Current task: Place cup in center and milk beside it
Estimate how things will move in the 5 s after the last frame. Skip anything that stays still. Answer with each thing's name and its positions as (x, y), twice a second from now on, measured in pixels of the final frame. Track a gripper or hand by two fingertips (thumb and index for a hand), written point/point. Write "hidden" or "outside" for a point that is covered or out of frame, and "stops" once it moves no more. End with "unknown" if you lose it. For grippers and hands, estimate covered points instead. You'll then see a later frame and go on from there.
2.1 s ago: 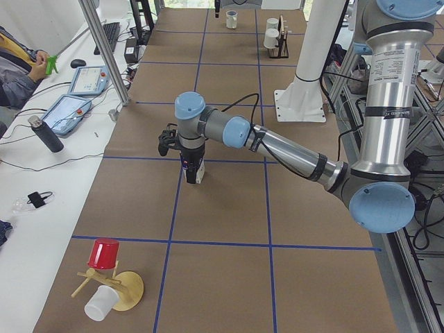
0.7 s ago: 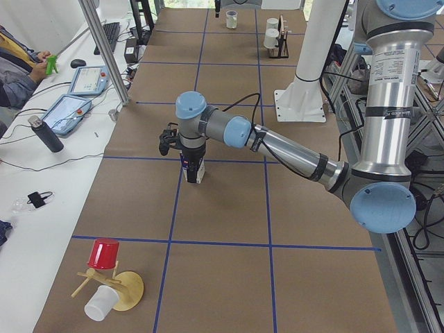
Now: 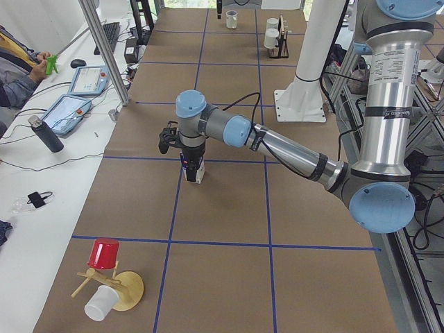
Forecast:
white cup: (232, 19) (232, 19) (232, 19) (232, 19) (232, 19) (232, 19) (232, 19) (228, 20) (225, 21) (215, 25) (202, 39)
hand on the right: (47, 55)/(51, 56) (47, 55)/(51, 56) (47, 55)/(52, 56) (47, 55)/(52, 56) (47, 55)/(52, 56) (47, 55)/(52, 56) (47, 55)/(52, 56) (47, 55)/(52, 56) (47, 54)/(51, 56) (45, 52)/(51, 55) (39, 47)/(46, 48)
robot's right gripper: (220, 19)/(219, 13) (226, 11)/(225, 5) (231, 6)/outside (232, 8)/(233, 2) (230, 10)/(231, 4) (231, 11)/(231, 5) (231, 12)/(232, 7) (232, 14)/(232, 10) (230, 13)/(230, 13) (215, 15)/(215, 15) (199, 30)/(198, 29)

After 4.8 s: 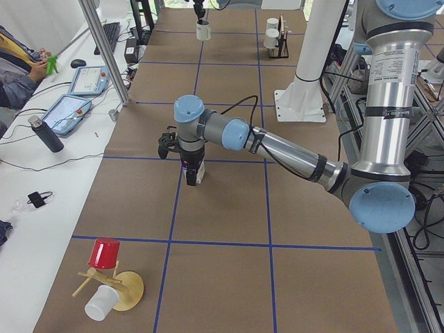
white cup: (203, 31) (200, 52) (198, 70) (196, 86) (196, 92) (194, 94) (193, 96) (192, 97) hidden hidden (192, 97)
hand on the right: (44, 50)/(51, 53) (34, 45)/(42, 43) (32, 42)/(38, 39) (31, 40)/(36, 36) (33, 45)/(38, 41) (31, 45)/(36, 39) (28, 44)/(32, 37) (23, 43)/(26, 36) stops
robot's left gripper: (193, 185)/(196, 165) (193, 185)/(196, 165) (193, 185)/(196, 165) (193, 185)/(196, 165) (193, 183)/(196, 163) (193, 183)/(196, 163) (193, 183)/(197, 162) (193, 181)/(196, 161) (191, 170)/(192, 150) (187, 154)/(190, 137) (186, 155)/(192, 140)
robot's right gripper: (202, 23)/(202, 22) (199, 48)/(199, 48) (194, 69)/(194, 69) (193, 78)/(193, 78) (192, 84)/(192, 84) (191, 87)/(191, 86) (190, 89)/(190, 88) (189, 89)/(186, 85) (186, 70)/(181, 62) (197, 42)/(194, 36) (201, 34)/(199, 27)

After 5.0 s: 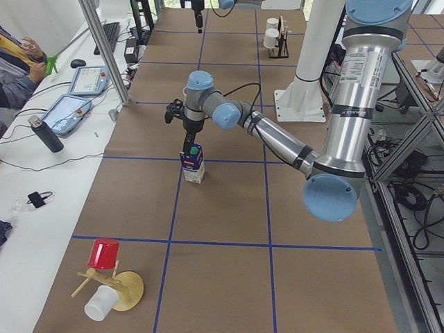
blue and white milk carton: (193, 164) (193, 164) (193, 164) (193, 164) (193, 164) (194, 163) (195, 162) (191, 146) (186, 126) (183, 114) (180, 102)
hand on the left: (41, 64)/(46, 64) (41, 64)/(46, 64) (41, 64)/(46, 64) (41, 64)/(46, 64) (41, 64)/(46, 65) outside outside outside (32, 54)/(40, 54) (32, 55)/(39, 57) (33, 55)/(39, 59)
hand on the right: (22, 44)/(24, 38) (24, 46)/(26, 40) (26, 47)/(28, 42) (28, 48)/(31, 42) (29, 49)/(33, 43) (28, 49)/(31, 43) (27, 49)/(30, 44) (28, 49)/(32, 46) (30, 51)/(35, 48) stops
robot's left gripper: (186, 155)/(192, 140) (188, 157)/(193, 141) (188, 160)/(193, 144) (187, 161)/(192, 145) (187, 161)/(192, 145) (188, 164)/(193, 149) (188, 160)/(191, 149) (193, 151)/(196, 140) (183, 122)/(184, 112) (178, 100)/(178, 92) (176, 96)/(176, 89)
robot's right gripper: (201, 34)/(199, 27) (202, 33)/(200, 26) (202, 33)/(200, 26) (202, 31)/(200, 24) (202, 31)/(200, 24) (202, 31)/(200, 24) (202, 31)/(200, 25) (202, 32)/(200, 25) (202, 32)/(201, 25) (203, 28)/(202, 21) (203, 26)/(203, 19)

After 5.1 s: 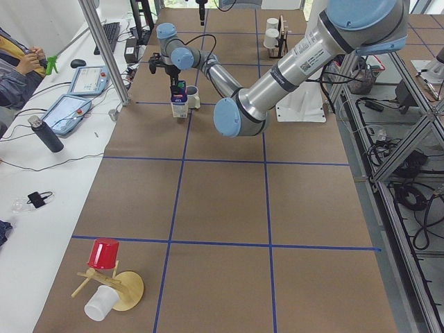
hand on the left: (33, 56)/(39, 60) (33, 56)/(39, 57) (32, 56)/(39, 56) (32, 56)/(39, 57) (32, 56)/(40, 56) (33, 55)/(41, 54) (34, 54)/(44, 56) (35, 54)/(46, 59) (29, 51)/(40, 52) (26, 50)/(37, 50) (25, 50)/(35, 49)
hand on the right: (32, 51)/(38, 48) (32, 51)/(39, 49) (32, 51)/(39, 49) (30, 51)/(37, 48) (33, 50)/(40, 48) (38, 49)/(48, 48) stops
robot's left gripper: (177, 96)/(177, 89) (179, 96)/(179, 88) (177, 96)/(178, 86) (177, 91)/(177, 79) (182, 110)/(184, 96) (178, 152)/(186, 136) (187, 191)/(195, 171) (191, 191)/(197, 170) (189, 187)/(194, 166) (189, 183)/(195, 163) (193, 176)/(199, 157)
robot's right gripper: (203, 25)/(203, 18) (203, 25)/(203, 18) (203, 26)/(203, 18) (203, 25)/(203, 18) (202, 15)/(203, 8) (210, 4)/outside (218, 2)/outside (220, 4)/outside (220, 9)/(219, 3) stops

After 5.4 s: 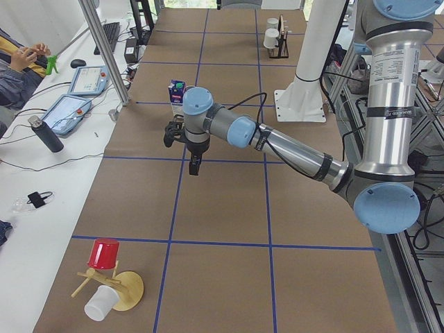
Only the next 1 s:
hand on the left: (24, 50)/(33, 49) (24, 50)/(33, 49) (30, 56)/(41, 60)

